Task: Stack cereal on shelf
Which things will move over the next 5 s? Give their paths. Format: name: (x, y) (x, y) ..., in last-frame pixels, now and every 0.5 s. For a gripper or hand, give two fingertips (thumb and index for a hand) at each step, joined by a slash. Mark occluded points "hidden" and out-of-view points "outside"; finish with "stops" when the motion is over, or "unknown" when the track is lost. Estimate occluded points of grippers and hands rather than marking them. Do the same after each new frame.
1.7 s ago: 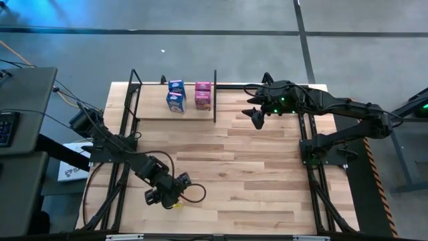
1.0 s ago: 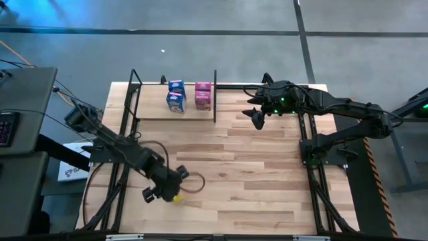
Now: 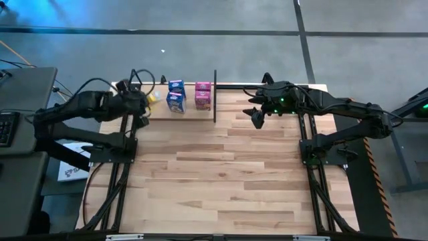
yellow cereal box: (151, 100) (153, 94) (153, 91) stops
human hand on the left: outside outside outside outside outside outside outside outside outside (1, 167)/(8, 163) (7, 169)/(18, 161)
robot's left gripper: (146, 97)/(149, 103) (152, 85)/(154, 91) (152, 85)/(154, 91) (152, 86)/(153, 91) (152, 84)/(154, 91) (151, 81)/(154, 89) (149, 78)/(152, 87) (153, 66)/(158, 73) (166, 81)/(166, 81) (167, 85)/(167, 85) (167, 85)/(167, 85)
robot's right gripper: (243, 110)/(248, 101) (244, 105)/(250, 98) (245, 107)/(251, 99) (247, 110)/(253, 101) (247, 110)/(253, 101) (247, 110)/(253, 101) (247, 110)/(253, 101) (247, 108)/(254, 100) (246, 104)/(253, 96) (259, 84)/(268, 79) (286, 91)/(293, 85)

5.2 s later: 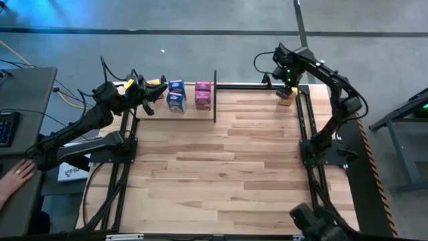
yellow cereal box: (288, 96) (288, 96) (288, 97) (282, 103) (263, 118) (235, 141) (224, 151) (210, 142) (195, 130) (180, 117) (158, 106)
robot's left gripper: (167, 85)/(167, 85) (168, 86)/(168, 86) (168, 86)/(168, 86) (168, 84)/(169, 85) (188, 104)/(188, 113) (213, 135)/(211, 146) (221, 146)/(220, 157) (220, 152)/(219, 158) (208, 147)/(208, 151) (176, 120)/(178, 123) (156, 108)/(160, 110)
robot's right gripper: (286, 94)/(291, 87) (286, 95)/(290, 87) (285, 97)/(289, 91) (285, 101)/(286, 98) (269, 119)/(270, 116) (238, 142)/(239, 138) (228, 152)/(228, 149) (226, 153)/(227, 150) (241, 147)/(243, 137) (248, 135)/(252, 124) (247, 132)/(252, 122)

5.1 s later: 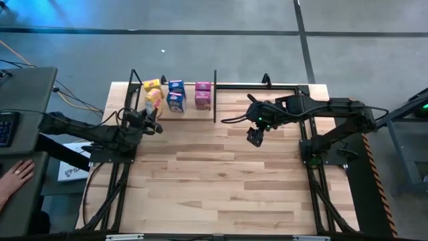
robot's left gripper: (152, 107)/(157, 108) (148, 108)/(152, 109) (151, 109)/(156, 110) (151, 109)/(156, 110) (152, 110)/(159, 111) (154, 109)/(163, 111) (154, 107)/(163, 110) (151, 103)/(161, 106) (145, 94)/(155, 98) (159, 99)/(160, 101) (165, 116)/(165, 116)
robot's right gripper: (247, 132)/(252, 122) (246, 131)/(252, 121) (243, 130)/(248, 120) (243, 130)/(248, 120) (243, 130)/(248, 120) (243, 130)/(248, 120) (242, 130)/(248, 120) (242, 128)/(247, 118) (242, 128)/(247, 118) (242, 126)/(248, 116) (242, 124)/(248, 114)

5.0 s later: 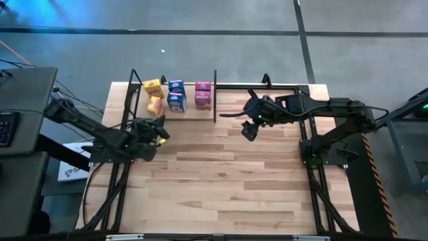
robot's left gripper: (165, 116)/(165, 116) (165, 118)/(165, 118) (162, 115)/(162, 115) (161, 116)/(161, 116) (155, 115)/(155, 115) (150, 114)/(150, 114) (152, 114)/(152, 114) (158, 117)/(158, 117) (157, 119)/(157, 119) (161, 128)/(161, 128) (166, 131)/(166, 131)
robot's right gripper: (242, 124)/(248, 114) (241, 123)/(247, 113) (240, 123)/(246, 113) (240, 123)/(246, 113) (240, 123)/(246, 113) (240, 123)/(246, 113) (240, 123)/(246, 113) (248, 129)/(253, 119) (247, 124)/(247, 123) (250, 125)/(250, 125) (251, 130)/(251, 130)

